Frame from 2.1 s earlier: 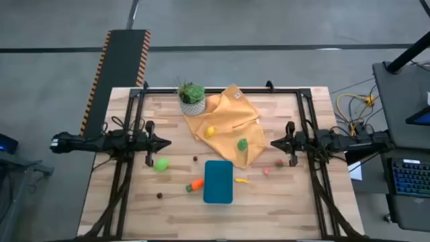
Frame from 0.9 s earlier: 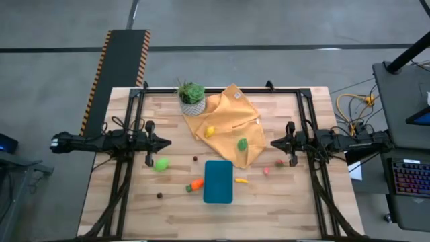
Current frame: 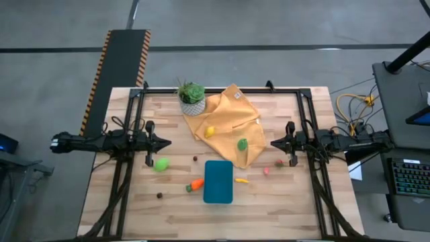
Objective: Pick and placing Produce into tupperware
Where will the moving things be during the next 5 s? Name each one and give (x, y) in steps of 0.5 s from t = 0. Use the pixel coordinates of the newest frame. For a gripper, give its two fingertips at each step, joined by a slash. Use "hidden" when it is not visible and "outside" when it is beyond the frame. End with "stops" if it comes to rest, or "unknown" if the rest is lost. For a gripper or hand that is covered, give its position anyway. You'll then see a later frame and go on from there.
robot's left gripper: (172, 144)/(172, 144) (172, 144)/(172, 144) (172, 144)/(172, 144) (172, 144)/(172, 144) (172, 144)/(172, 144) (172, 143)/(172, 143) (169, 135)/(169, 137) (173, 124)/(174, 137) (180, 124)/(182, 137) (184, 125)/(185, 138) (186, 127)/(187, 139)
robot's right gripper: (270, 143)/(270, 143) (270, 143)/(270, 143) (270, 143)/(270, 143) (270, 143)/(270, 143) (270, 143)/(270, 143) (270, 143)/(270, 143) (284, 143)/(283, 137) (279, 139)/(277, 126) (269, 144)/(268, 133) (264, 150)/(264, 139) (270, 154)/(272, 145)

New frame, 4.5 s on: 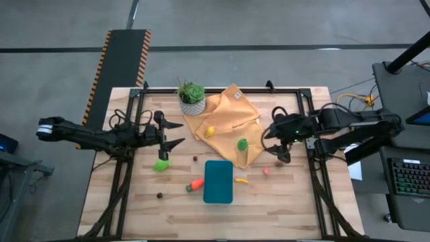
robot's right gripper: (264, 150)/(264, 139) (270, 154)/(272, 145) (269, 165)/(272, 159) (265, 170)/(271, 164) (261, 172)/(269, 167) (265, 173)/(272, 168) stops

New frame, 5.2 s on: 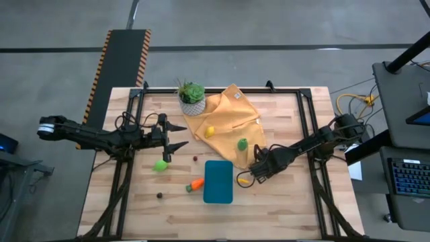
robot's right gripper: (268, 171)/(271, 168) (268, 170)/(270, 169) (262, 170)/(264, 168) (248, 161)/(249, 159) (245, 172)/(245, 170) (236, 174)/(235, 172) (224, 170)/(224, 168) stops

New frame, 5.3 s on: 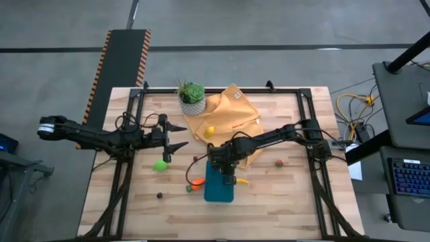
robot's right gripper: (224, 172)/(224, 170) (224, 172)/(224, 170) (223, 174)/(223, 169) (215, 171)/(215, 165) (223, 153)/(223, 147) (241, 159)/(242, 153) (245, 171)/(246, 165) (244, 180)/(244, 174) (240, 185)/(241, 176) stops

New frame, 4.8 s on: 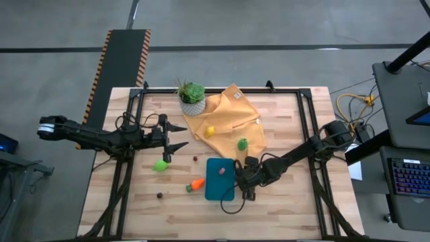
robot's right gripper: (241, 185)/(242, 177) (242, 183)/(243, 180) (244, 183)/(244, 182) (248, 181)/(248, 181) (246, 181)/(246, 180) (245, 175)/(245, 174) (235, 169)/(235, 168) (223, 167)/(223, 166) stops

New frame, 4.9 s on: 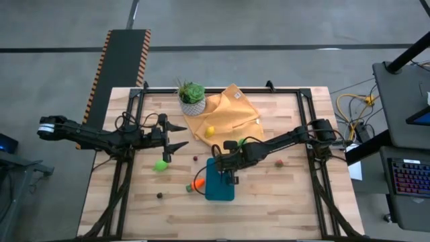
robot's right gripper: (223, 165)/(223, 164) (223, 166)/(223, 163) (215, 164)/(215, 161) (235, 159)/(235, 155) (267, 162)/(267, 159) (276, 169)/(276, 166) (275, 163)/(276, 161) (275, 170)/(276, 167) (274, 173)/(274, 170) (269, 160)/(269, 158) (274, 159)/(274, 157)

